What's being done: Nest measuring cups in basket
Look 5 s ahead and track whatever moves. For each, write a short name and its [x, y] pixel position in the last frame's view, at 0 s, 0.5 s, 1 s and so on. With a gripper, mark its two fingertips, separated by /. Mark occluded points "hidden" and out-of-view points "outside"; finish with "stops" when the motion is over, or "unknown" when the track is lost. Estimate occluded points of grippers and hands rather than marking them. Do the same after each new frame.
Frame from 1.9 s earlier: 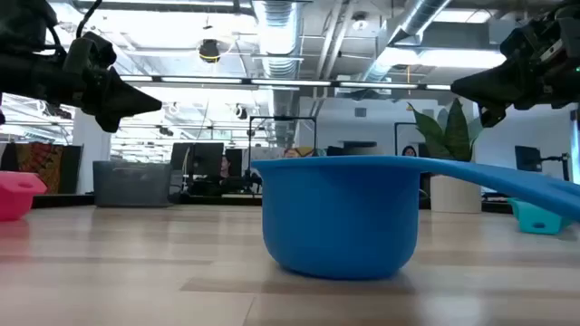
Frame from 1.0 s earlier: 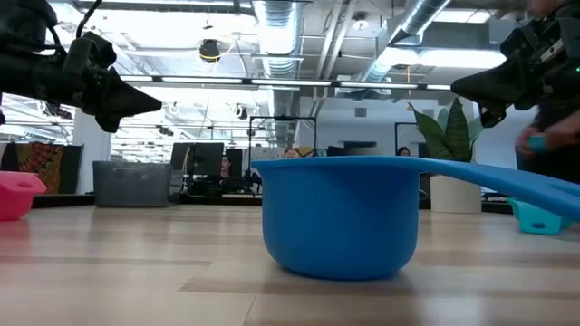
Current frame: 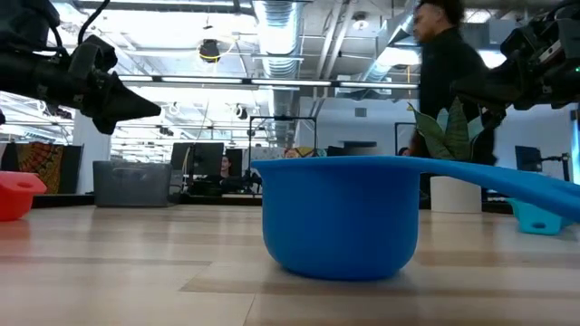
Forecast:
robot's left gripper: [159, 110]/[159, 110] [160, 107]/[160, 107] [149, 107]/[149, 107] [157, 98]/[157, 98] [163, 81]/[163, 81] [162, 83]/[161, 79] [154, 97]/[151, 90] [66, 98]/[48, 82] outside [42, 132]/[24, 131] [43, 153]/[26, 152]
robot's right gripper: [458, 99]/[455, 102] [450, 93]/[448, 98] [445, 112]/[446, 116] [445, 98]/[447, 103] [439, 93]/[440, 108] [403, 102]/[408, 115] [335, 85]/[343, 94] [297, 98]/[310, 109] [292, 102]/[306, 115] [290, 93]/[303, 107] [291, 97]/[304, 110]

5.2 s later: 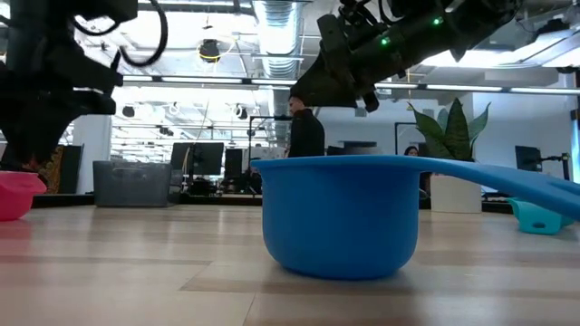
pink measuring cup: [14, 194] [14, 194] [16, 188] [22, 172] hidden hidden hidden hidden hidden hidden hidden
robot's left gripper: [38, 163]/[24, 162] [24, 184]/[9, 185] [26, 177]/[25, 177] [31, 156]/[31, 156] outside outside outside outside outside outside outside
robot's right gripper: [291, 99]/[305, 112] [293, 105]/[306, 116] [293, 103]/[305, 114] [295, 100]/[306, 109] [296, 98]/[304, 106] [294, 90]/[302, 99] stops

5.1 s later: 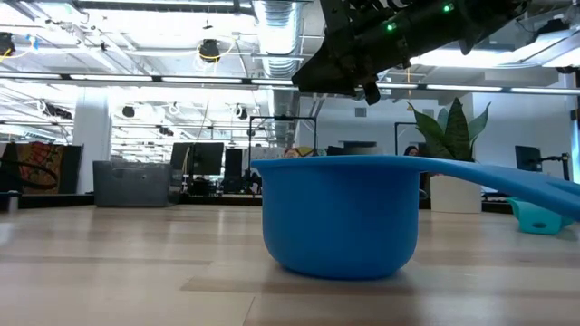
pink measuring cup: hidden hidden [68, 164] [148, 166] [154, 174] [159, 183] stops
orange measuring cup: hidden hidden [72, 177] [145, 181] [148, 187] [150, 194] [148, 194] [152, 194] stops
robot's left gripper: outside outside [149, 184]/[147, 184] [189, 182]/[187, 182] [201, 180]/[199, 180] [193, 182]/[184, 182] [188, 162]/[170, 163] [158, 115]/[138, 113] [173, 95]/[157, 91] [169, 139]/[164, 140] [181, 181]/[181, 181]
robot's right gripper: [293, 87]/[300, 95] [320, 73]/[327, 80] [367, 99]/[374, 105] [385, 109]/[393, 114] [381, 104]/[389, 110] [366, 122]/[376, 128] [291, 110]/[304, 127] [213, 127]/[234, 146] [207, 136]/[230, 145] [226, 161]/[235, 164] [227, 172]/[229, 173]

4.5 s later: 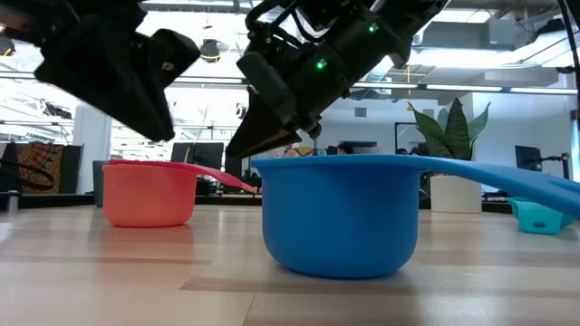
blue measuring cup: [364, 210] [364, 210] [364, 210] [364, 210] [364, 210] [364, 210] [364, 210] [362, 207] [343, 181] [237, 116] [170, 124]
robot's left gripper: [169, 139]/[164, 140] [181, 181]/[181, 181] [201, 189]/[201, 189] [212, 174]/[212, 174] [287, 97]/[283, 94] [342, 109]/[337, 95] [348, 161]/[340, 152] [354, 204]/[349, 201] [339, 170]/[339, 170] [223, 102]/[223, 102] [163, 122]/[163, 121]
robot's right gripper: [226, 161]/[235, 164] [227, 172]/[229, 173] [226, 212]/[227, 212] [231, 200]/[237, 200] [344, 138]/[352, 137] [430, 90]/[437, 91] [425, 99]/[434, 100] [425, 99]/[433, 100] [424, 99]/[432, 100] [410, 98]/[419, 99] [403, 96]/[412, 97]

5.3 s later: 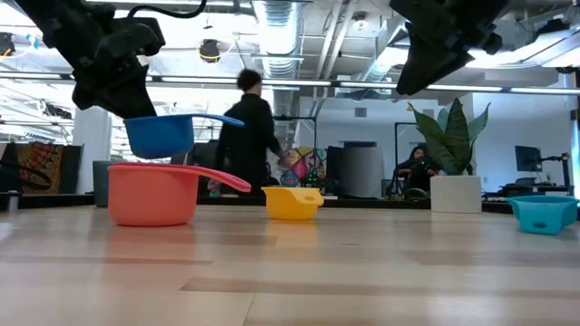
blue measuring cup: [164, 134] [166, 142] [163, 159] [161, 175] stops
robot's left gripper: [161, 128]/[161, 128] [163, 139]/[163, 139] [154, 147]/[154, 146] [151, 148]/[154, 144] [184, 116]/[185, 111] [232, 110]/[233, 105] [231, 121]/[231, 117] [237, 123]/[239, 121] [264, 138]/[268, 135] [299, 146]/[301, 145] [312, 179]/[308, 182]
robot's right gripper: [398, 100]/[407, 101] [394, 99]/[403, 100] [394, 99]/[403, 100] [396, 101]/[405, 102] [433, 123]/[438, 122] [519, 121]/[528, 118] outside [503, 187]/[524, 181] [452, 177]/[468, 176] [458, 174]/[472, 172] [468, 176]/[480, 171]

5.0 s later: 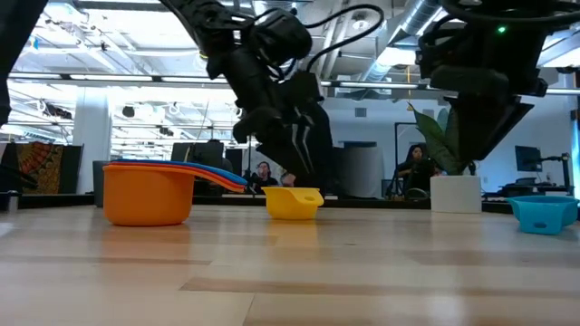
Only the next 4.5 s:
yellow measuring cup: [293, 202] [297, 202] [282, 166] [229, 139] [176, 130] [164, 143] [159, 162] [158, 168] stops
robot's left gripper: [312, 179]/[308, 182] [312, 199]/[309, 202] [289, 184]/[289, 184] [213, 115]/[213, 115] [167, 130]/[167, 130] [154, 143]/[155, 143] [152, 147]/[153, 147] [192, 137]/[191, 137] [251, 158]/[251, 158] [239, 187]/[239, 187]
robot's right gripper: [468, 176]/[480, 171] [464, 175]/[476, 170] [452, 170]/[463, 166] [430, 163]/[441, 162] [420, 163]/[430, 161] [421, 163]/[430, 161] [420, 163]/[431, 161] [408, 161]/[421, 162] [291, 117]/[299, 128] [157, 127]/[164, 133]

